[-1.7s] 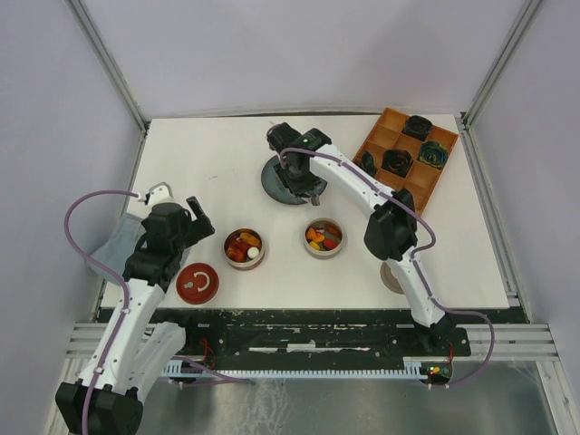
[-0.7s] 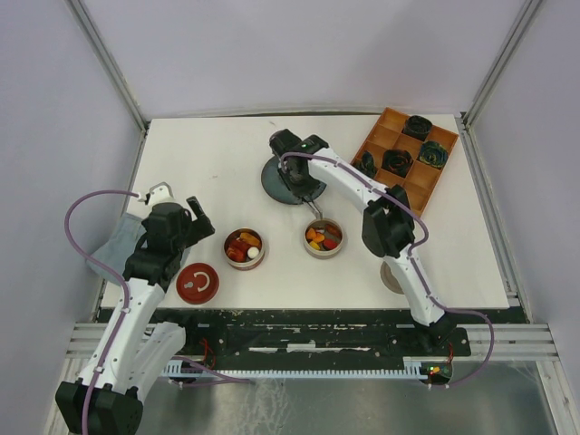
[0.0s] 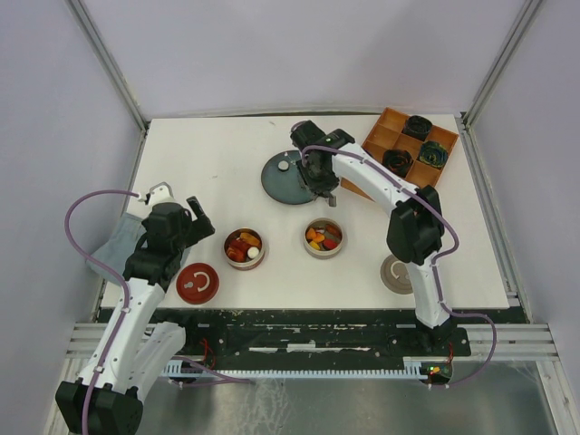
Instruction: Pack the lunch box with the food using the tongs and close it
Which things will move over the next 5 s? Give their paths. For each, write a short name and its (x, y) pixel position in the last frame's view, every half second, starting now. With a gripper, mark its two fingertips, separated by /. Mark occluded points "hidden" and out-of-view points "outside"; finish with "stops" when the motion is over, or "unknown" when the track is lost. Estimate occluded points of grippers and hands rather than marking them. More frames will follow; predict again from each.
metal tongs: (316, 184) (329, 198) (340, 212) (344, 226) (347, 236) (349, 237) (349, 237) (349, 237) (349, 238) (345, 239) (342, 240)
robot's right gripper: (314, 198)/(324, 193) (316, 196)/(327, 192) (337, 224)/(349, 220) (343, 241)/(354, 237) (342, 245)/(354, 240) (344, 247)/(357, 241) (344, 247)/(357, 241) (344, 249)/(356, 244) (347, 247)/(359, 241) (338, 245)/(350, 239) (342, 245)/(354, 239)

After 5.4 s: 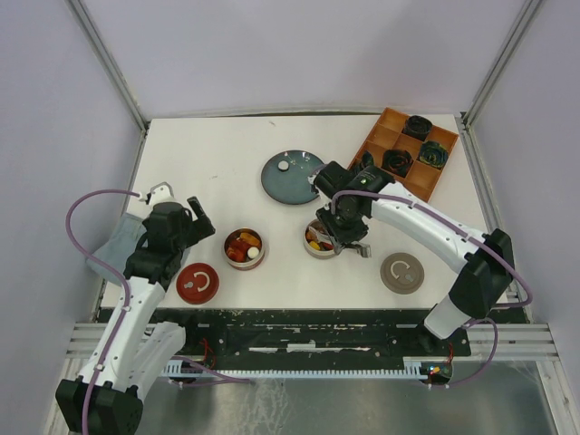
metal tongs: (339, 241) (319, 206) (302, 177) (301, 177) (299, 176) (298, 177) (298, 179) (299, 179) (304, 180) (321, 187) (342, 215)
robot's right gripper: (335, 252)/(347, 246) (329, 224)/(342, 218) (298, 185)/(312, 180) (297, 186)/(311, 181) (292, 185)/(305, 180) (291, 186)/(304, 181) (293, 188)/(304, 183) (293, 187)/(303, 182) (300, 187)/(309, 183) (320, 196)/(330, 192) (339, 230)/(349, 225)

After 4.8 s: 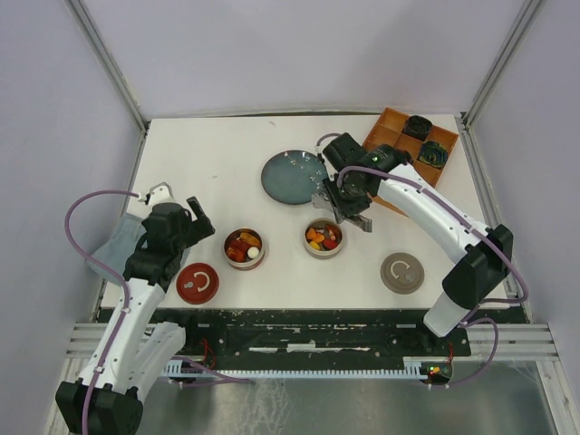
metal tongs: (342, 210) (342, 226) (343, 230) (344, 232) (342, 234) (345, 235) (351, 229) (357, 221) (372, 216) (397, 216) (437, 221)
robot's right gripper: (337, 221)/(347, 216) (339, 239)/(348, 234) (340, 242)/(350, 237) (339, 242)/(352, 235) (339, 243)/(350, 236) (341, 249)/(353, 242) (344, 248)/(355, 241) (344, 242)/(355, 235) (359, 218)/(374, 213) (379, 211)/(396, 209) (433, 213)/(451, 218)

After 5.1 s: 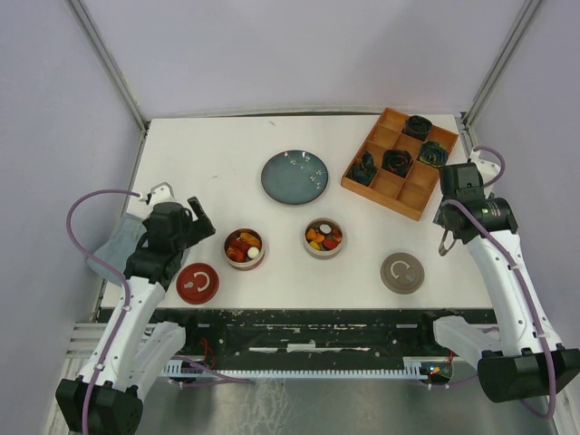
metal tongs: (451, 223) (450, 221) (448, 220) (445, 222) (439, 223) (441, 219) (441, 218) (439, 223) (440, 225) (443, 228) (446, 230)
robot's right gripper: (447, 218)/(465, 225) (454, 222)/(471, 232) (439, 228)/(457, 236) (431, 227)/(447, 234) (429, 224)/(445, 231) (431, 219)/(447, 226) (432, 218)/(451, 225) (428, 224)/(447, 233) (428, 225)/(449, 236) (430, 229)/(455, 242) (435, 226)/(461, 240)

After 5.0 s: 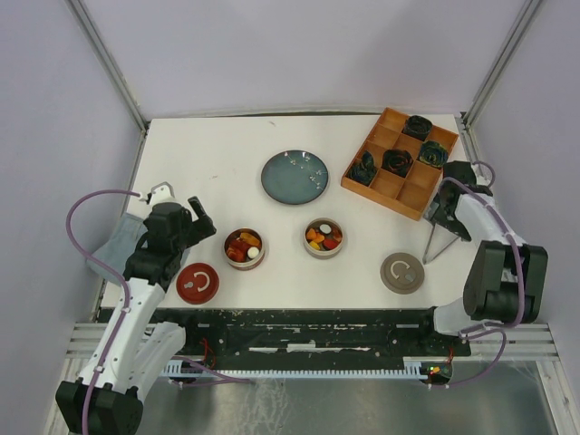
round taupe lid: (401, 273) (398, 272) (395, 270) (391, 269) (383, 263) (383, 263) (382, 260) (380, 256) (382, 255) stops
robot's left gripper: (180, 232)/(209, 219) (181, 230)/(210, 217) (225, 220)/(247, 214) (262, 236)/(281, 239) (269, 238)/(289, 242) (270, 239)/(290, 243) (264, 229)/(286, 235) stops
robot's right gripper: (435, 224)/(462, 238) (416, 220)/(440, 237) (411, 264)/(430, 283) (392, 267)/(405, 281) (386, 267)/(399, 277) (394, 266)/(405, 275) (394, 272)/(401, 278) (392, 265)/(398, 271) (394, 264)/(400, 270) (395, 262)/(399, 266) (397, 262)/(398, 264)

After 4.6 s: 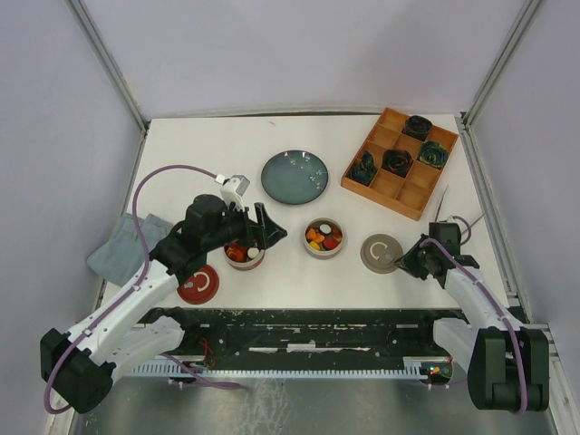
round taupe lid: (382, 254) (381, 251) (380, 248) (377, 233) (363, 222) (338, 232) (329, 231) (326, 228) stops
robot's left gripper: (264, 228)/(286, 232) (264, 227)/(286, 232) (265, 227)/(287, 232) (258, 219)/(283, 219) (272, 211)/(296, 208) (294, 222)/(316, 222) (301, 231)/(318, 231) (302, 233)/(315, 233) (299, 229)/(311, 229) (298, 225)/(310, 224) (300, 225)/(307, 225)
robot's right gripper: (396, 262)/(399, 265) (396, 262)/(398, 264) (393, 259)/(395, 261) (397, 235)/(399, 237) (383, 225)/(384, 226) (356, 230)/(358, 231) (348, 229)/(350, 229) (343, 224)/(345, 224) stops

